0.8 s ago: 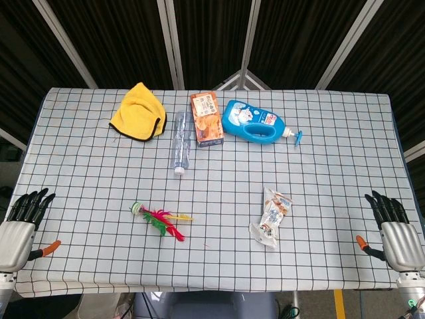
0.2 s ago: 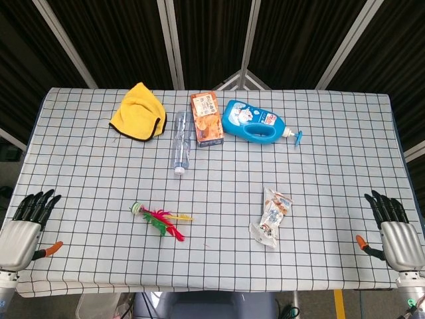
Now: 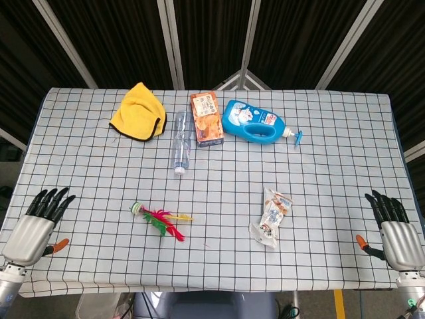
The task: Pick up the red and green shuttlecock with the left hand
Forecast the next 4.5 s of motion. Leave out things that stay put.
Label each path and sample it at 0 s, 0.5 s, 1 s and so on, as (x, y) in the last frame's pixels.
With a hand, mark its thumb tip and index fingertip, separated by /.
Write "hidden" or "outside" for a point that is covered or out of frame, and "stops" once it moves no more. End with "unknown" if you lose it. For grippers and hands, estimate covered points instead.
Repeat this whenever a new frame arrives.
red and green feather shuttlecock: (159, 219) (159, 219) (159, 219) (159, 219) (159, 219) (154, 216) (150, 203) (136, 205) (143, 199) (141, 203)
left robot hand: (68, 240)/(74, 196) (118, 235)/(129, 216) (158, 238)/(168, 223) (165, 235)/(174, 221) (164, 230)/(171, 220) (159, 218)/(162, 211) (144, 206)/(146, 200) (133, 202)/(134, 197) (133, 203)/(134, 199) (129, 215)/(139, 188)

